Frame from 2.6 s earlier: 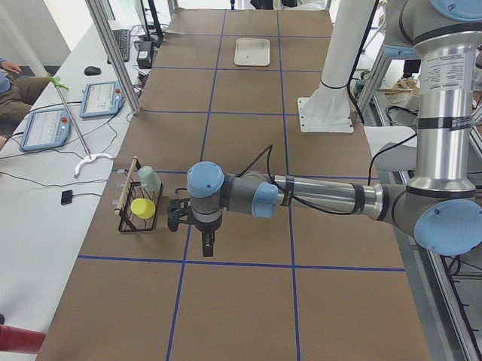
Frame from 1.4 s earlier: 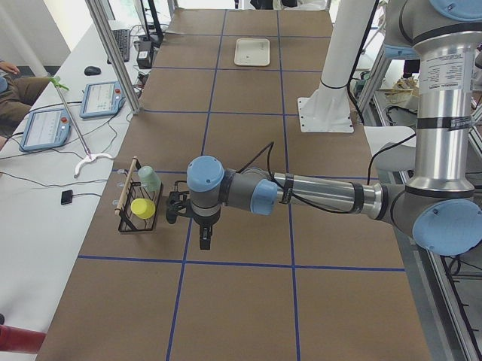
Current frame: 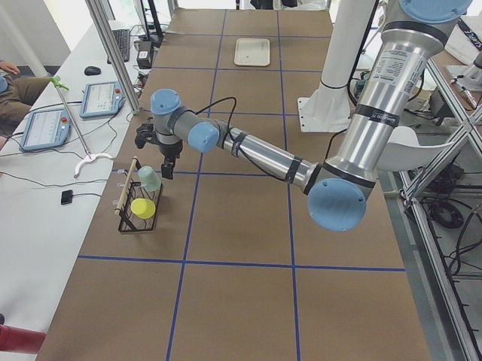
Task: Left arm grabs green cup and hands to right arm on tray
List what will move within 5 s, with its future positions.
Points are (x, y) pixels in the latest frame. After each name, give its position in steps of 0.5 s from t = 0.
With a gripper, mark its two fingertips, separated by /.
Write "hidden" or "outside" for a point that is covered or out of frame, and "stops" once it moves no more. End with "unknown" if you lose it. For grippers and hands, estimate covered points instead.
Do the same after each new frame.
pale green cup: (149, 178) (149, 178) (149, 178) (149, 178) (149, 178) (149, 178) (149, 178) (149, 178) (149, 178) (145, 175) (147, 163)
robot's left gripper: (171, 178)/(177, 158) (159, 176)/(166, 158) (149, 175)/(157, 158) (146, 178)/(153, 162) (147, 180)/(154, 164) (147, 181)/(153, 165) (146, 181)/(153, 165) (146, 181)/(153, 166) (146, 181)/(152, 167) (142, 179)/(147, 168) (136, 170)/(141, 158)

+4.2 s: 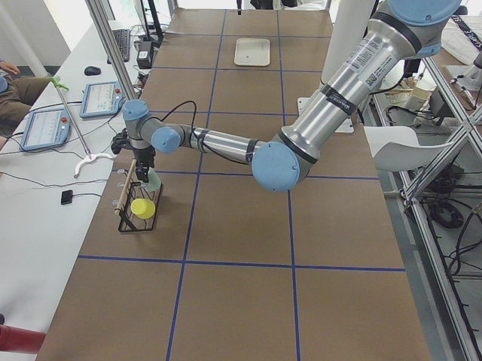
pale green cup: (149, 178) (141, 173) (154, 154) (170, 134) (186, 115) (208, 79) hidden hidden hidden hidden (245, 20)
robot's left gripper: (146, 181)/(152, 167) (137, 175)/(142, 163) (140, 166)/(145, 154) (154, 145)/(158, 133) (185, 115)/(184, 104) (213, 75)/(208, 64) (225, 53)/(218, 41) (226, 40)/(218, 27) (234, 37)/(224, 26) (246, 34)/(234, 24) (250, 33)/(238, 23)
robot's right gripper: (240, 15)/(240, 11) (240, 15)/(240, 11) (240, 16)/(240, 12) (239, 17)/(239, 13) (237, 20)/(236, 16) (229, 26)/(228, 23) (223, 29)/(225, 30) (229, 28)/(232, 35) (237, 20)/(240, 33) (248, 20)/(251, 37) (248, 19)/(251, 38)

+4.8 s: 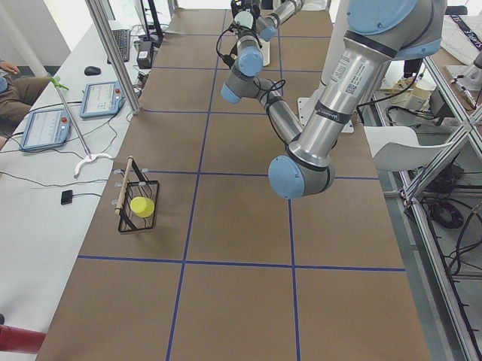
pale green cup: (243, 20) (246, 19) (249, 18) (252, 17) (254, 16) (253, 16) (251, 16) (245, 18) (235, 24) (234, 30) (241, 36)
robot's left gripper: (248, 33)/(237, 23) (251, 32)/(239, 23) (255, 32)/(243, 23) (257, 29)/(245, 21) (259, 28)/(247, 20) (262, 30)/(246, 20) (264, 32)/(247, 19) (244, 41)/(229, 24) (225, 54)/(211, 36) (220, 66)/(207, 48) (218, 71)/(205, 53)
robot's right gripper: (248, 19)/(252, 37) (248, 20)/(252, 38) (248, 20)/(251, 38) (250, 22)/(253, 38) (251, 24)/(253, 36) (253, 29)/(253, 30) (252, 29)/(252, 30) (245, 35)/(245, 36) (233, 33)/(233, 34) (234, 33)/(234, 33) (242, 35)/(242, 35)

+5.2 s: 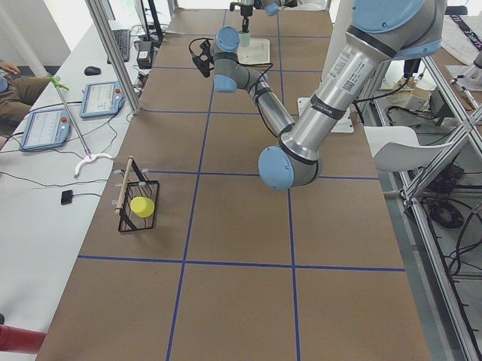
pale green cup: (244, 38) (247, 41) (250, 43) stops
robot's left gripper: (217, 71)/(205, 54) (218, 72)/(205, 54) (218, 71)/(206, 54) (218, 70)/(206, 53) (218, 70)/(206, 53) (217, 71)/(205, 54) (208, 85)/(199, 67) (200, 138)/(197, 119) (207, 196)/(212, 177) (223, 219)/(229, 195) (224, 234)/(231, 210)
robot's right gripper: (244, 37)/(244, 37) (249, 42)/(249, 42) (251, 42)/(251, 42) (251, 43)/(252, 40) (251, 33)/(252, 28) (248, 18)/(249, 15) (242, 6)/(244, 5) (239, 6)/(240, 3) (237, 8)/(237, 4) stops

